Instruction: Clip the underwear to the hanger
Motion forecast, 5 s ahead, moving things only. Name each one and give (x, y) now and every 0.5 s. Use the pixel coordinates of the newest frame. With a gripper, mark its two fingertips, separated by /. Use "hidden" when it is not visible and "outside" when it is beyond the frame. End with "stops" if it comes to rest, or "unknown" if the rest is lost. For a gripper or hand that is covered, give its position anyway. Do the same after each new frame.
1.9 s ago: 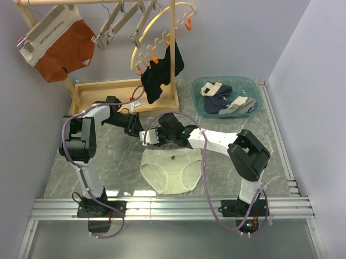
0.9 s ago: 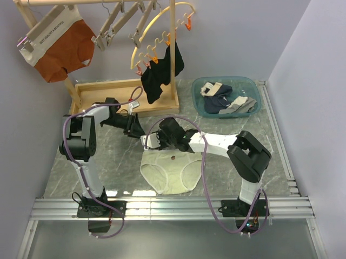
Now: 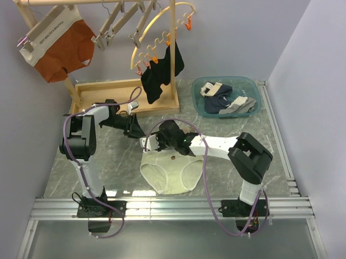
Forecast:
robot's right gripper: (161, 137)/(160, 132) (162, 137)/(161, 132) (162, 136)/(161, 131) (161, 135)/(160, 130) (161, 136)/(160, 131) (161, 138)/(160, 133) (161, 139)/(160, 134) (162, 140)/(160, 135) (162, 140)/(161, 135) (166, 139)/(166, 130) (162, 146)/(162, 141)

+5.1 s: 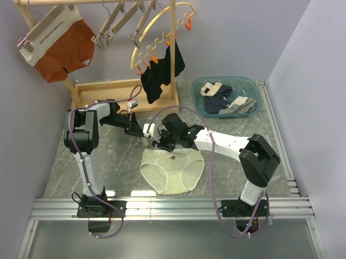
beige clip hanger: (165, 131) (165, 131) (165, 131) (165, 132) (165, 133) (165, 134) (165, 135) (165, 138) (165, 141) (166, 144) (166, 144)
robot's left gripper: (146, 135)/(146, 135) (146, 135)/(146, 135) (146, 135)/(146, 135) (146, 136)/(146, 136) (147, 139)/(147, 139) (147, 140)/(147, 140) (148, 142)/(148, 142) (148, 144)/(148, 144) (148, 146)/(148, 146) (146, 149)/(148, 149) (144, 146)/(147, 146)
robot's right gripper: (160, 149)/(160, 144) (157, 154)/(159, 150) (157, 154)/(158, 152) (155, 158)/(155, 158) (155, 159)/(155, 159) (154, 157)/(154, 157) (154, 157)/(154, 157) (154, 156)/(154, 156) stops

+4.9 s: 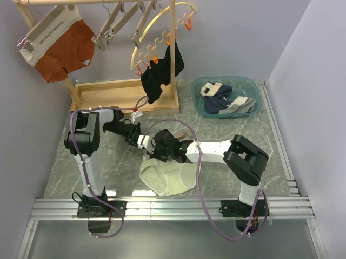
beige clip hanger: (166, 144) (166, 144) (166, 144) (166, 144) (166, 146) (165, 146) (164, 147) (163, 147) stops
robot's left gripper: (144, 147)/(147, 147) (140, 134)/(145, 138) (164, 139)/(169, 148) (173, 137)/(177, 145) (174, 141)/(176, 145) (172, 141)/(174, 145) (172, 140)/(174, 145) (174, 122)/(180, 132) (177, 130)/(182, 133) (180, 132)/(183, 133) (180, 134)/(182, 134)
robot's right gripper: (155, 155)/(155, 154) (158, 155)/(160, 147) (191, 129)/(196, 127) (196, 127)/(199, 127) (194, 130)/(197, 130) (191, 131)/(194, 132) (191, 132)/(191, 132) (189, 133)/(189, 133) (187, 129)/(187, 129) (184, 131)/(184, 131) (184, 131)/(184, 131)

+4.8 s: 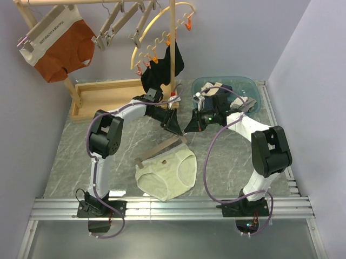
beige clip hanger: (160, 148) (161, 149) (161, 150) (161, 152) (160, 152) (159, 152) (158, 152) (157, 152) stops
robot's right gripper: (184, 131)/(184, 131) (185, 131)/(185, 131) (184, 131)/(184, 131) (184, 132)/(184, 132) (185, 132)/(186, 132) (183, 142)/(186, 142) (178, 145)/(179, 145) (184, 146)/(184, 146) (183, 143)/(183, 143) stops

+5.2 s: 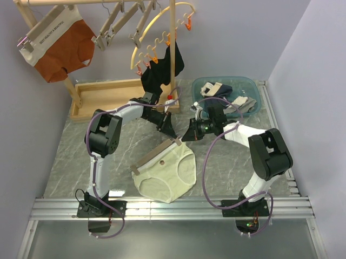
pale green underwear: (165, 173) (165, 173) (165, 173) (166, 175) (166, 175) (166, 175) (165, 175) (161, 172) (161, 154) (157, 155) (159, 162)
beige clip hanger: (155, 153) (155, 154) (156, 154) (158, 155) (158, 156) (158, 156) (158, 156) (157, 150) (159, 133) (159, 141) (160, 149)
robot's left gripper: (176, 137)/(176, 137) (177, 139)/(178, 139) (171, 126)/(176, 130) (147, 111)/(158, 122) (123, 116)/(135, 118) (118, 120)/(129, 120) (118, 122)/(128, 120) (115, 124)/(126, 121) (110, 117)/(122, 123) (121, 119)/(127, 129) (128, 126)/(134, 134)
robot's right gripper: (182, 139)/(182, 139) (182, 139)/(182, 139) (182, 140)/(182, 140) (184, 144)/(190, 141) (165, 147)/(169, 134) (167, 157)/(167, 148) (166, 155)/(166, 149) (167, 152)/(167, 147) (167, 135)/(167, 129) (165, 132)/(165, 132) (161, 138)/(162, 131)

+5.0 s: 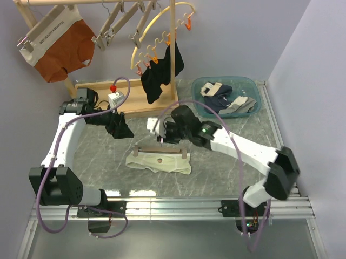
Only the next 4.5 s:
pale green underwear: (159, 163) (159, 163) (159, 163) (158, 163) (156, 161) (154, 159) (154, 159) (154, 159) (154, 159) (151, 155)
beige clip hanger: (160, 150) (160, 150) (160, 151) (160, 150) (158, 148) (155, 147) (154, 145) (152, 145) (152, 144) (150, 137)
robot's left gripper: (128, 126)/(134, 135) (128, 125)/(135, 133) (128, 125)/(135, 133) (128, 125)/(134, 132) (123, 123)/(130, 128) (131, 128)/(136, 135) (139, 141)/(142, 146) (143, 144)/(145, 147) (143, 147)/(145, 150) (144, 148)/(144, 148)
robot's right gripper: (162, 138)/(162, 132) (168, 150)/(171, 144) (167, 152)/(170, 146) (165, 154)/(167, 149) (170, 155)/(171, 151) (166, 145)/(165, 139) (165, 142)/(164, 137) (164, 141)/(163, 136) (164, 140)/(162, 135) (164, 142)/(162, 130)

